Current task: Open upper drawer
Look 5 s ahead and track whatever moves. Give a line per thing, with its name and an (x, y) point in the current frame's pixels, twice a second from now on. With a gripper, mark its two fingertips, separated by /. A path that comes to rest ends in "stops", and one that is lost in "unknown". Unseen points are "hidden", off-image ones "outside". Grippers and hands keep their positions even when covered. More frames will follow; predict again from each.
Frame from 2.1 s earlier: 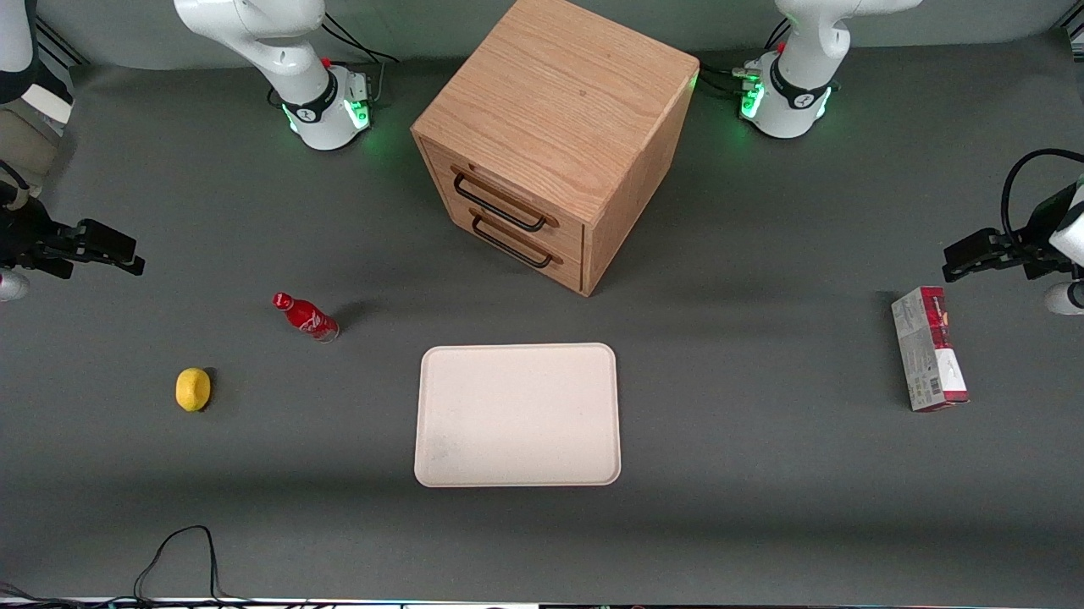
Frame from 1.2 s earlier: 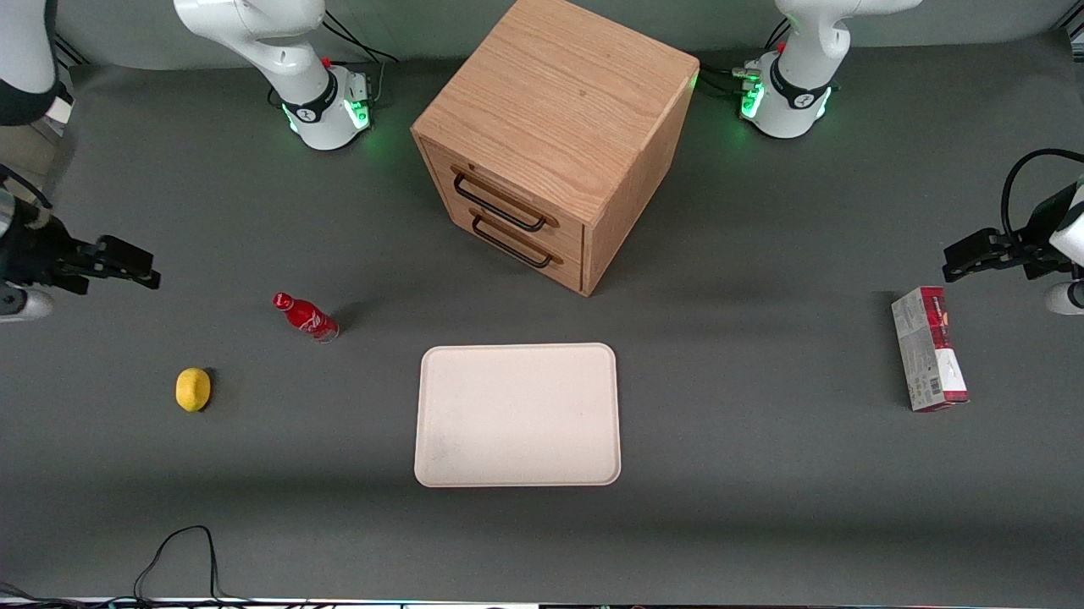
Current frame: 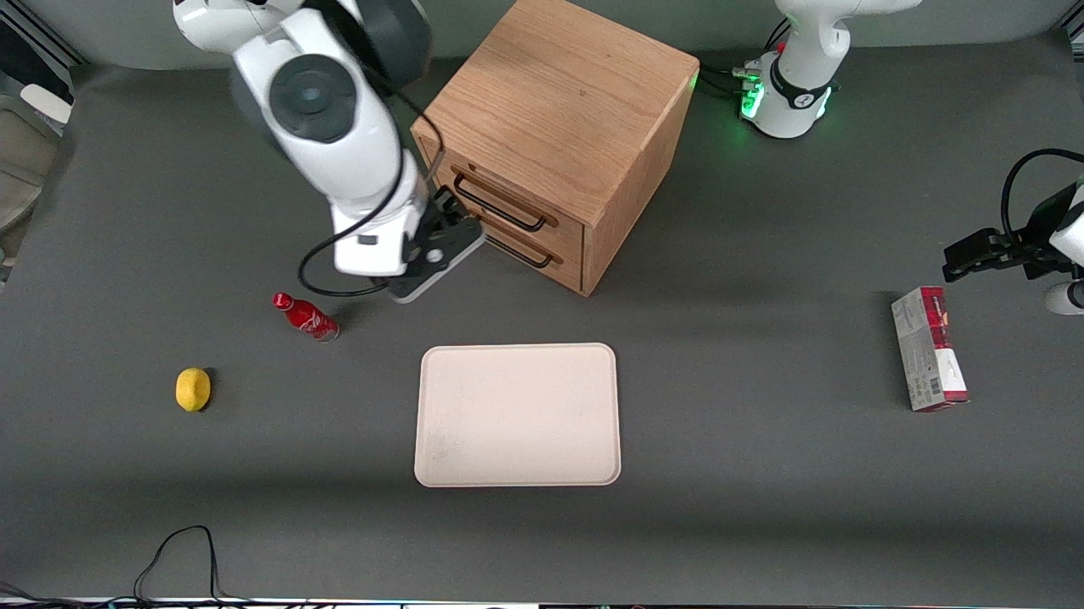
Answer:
wooden upper drawer with black handle: (542, 145) (542, 145) (542, 145) (542, 145) (542, 145) (542, 145) (542, 145) (542, 145) (542, 145) (538, 151) (525, 170)
gripper: (404, 277)/(452, 237) (437, 271)/(475, 227) (444, 243)/(476, 196) (450, 240)/(479, 190) (450, 242)/(479, 193) (466, 243)/(493, 195) (465, 245)/(492, 198) (468, 252)/(494, 206) (469, 254)/(494, 209) (467, 257)/(492, 212) (447, 287)/(476, 244)

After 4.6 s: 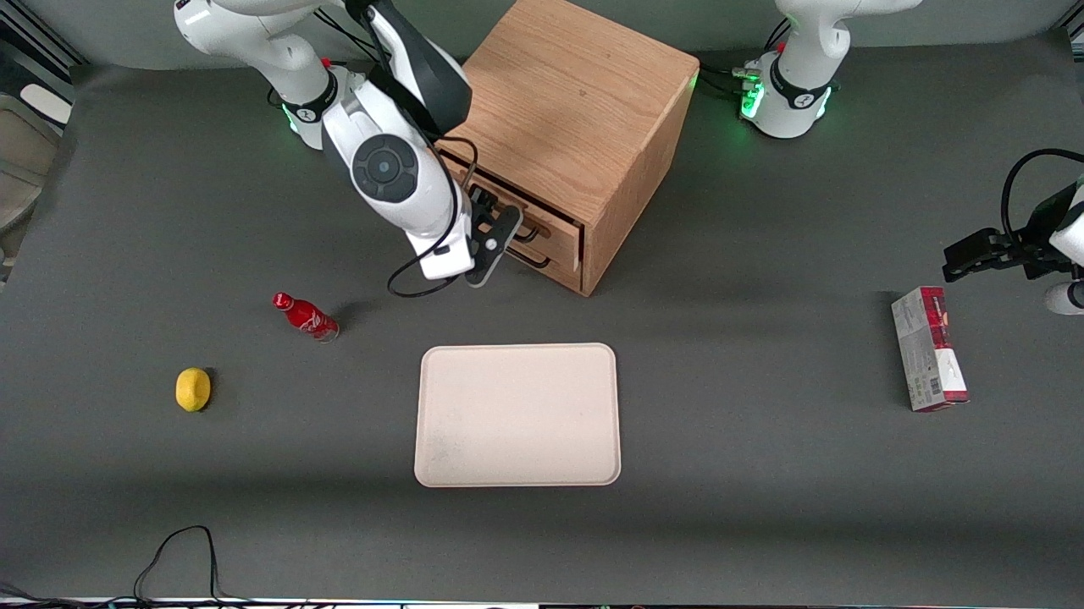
wooden upper drawer with black handle: (537, 154) (520, 177) (507, 196) (492, 217) (482, 234) (478, 238) (473, 246) (467, 255) stops
gripper: (461, 265)/(488, 220) (445, 291)/(475, 249) (427, 309)/(459, 267) (413, 331)/(445, 287) (393, 352)/(426, 309) (388, 353)/(422, 310) (379, 359)/(412, 315) (369, 370)/(403, 325) (366, 376)/(401, 330) (340, 373)/(381, 325) (243, 326)/(300, 290)

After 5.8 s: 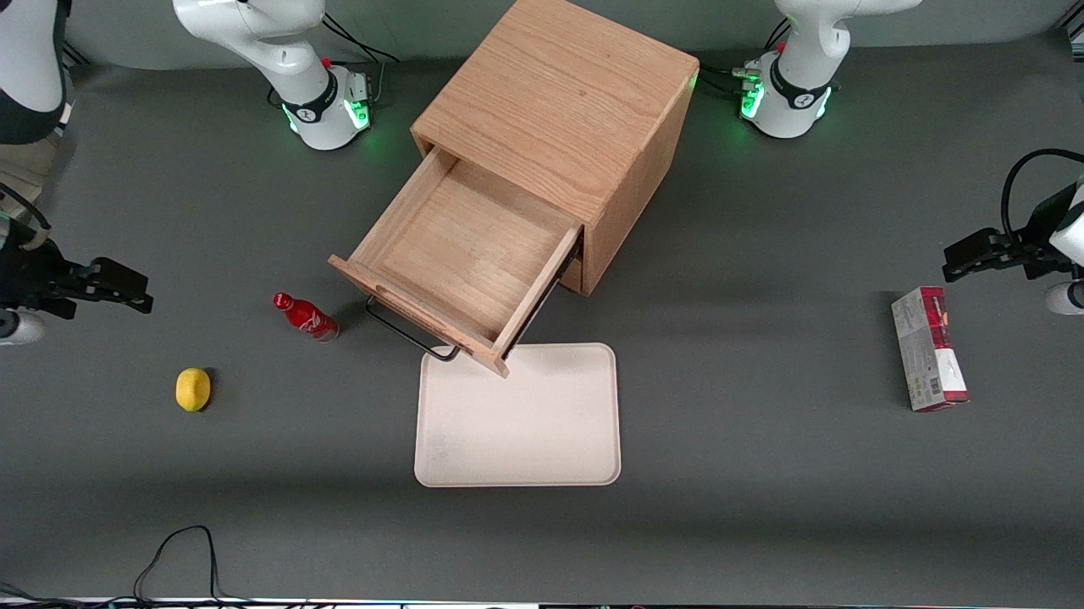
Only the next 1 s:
gripper: (79, 312)/(150, 307) (67, 291)/(135, 288) (68, 290)/(136, 287)

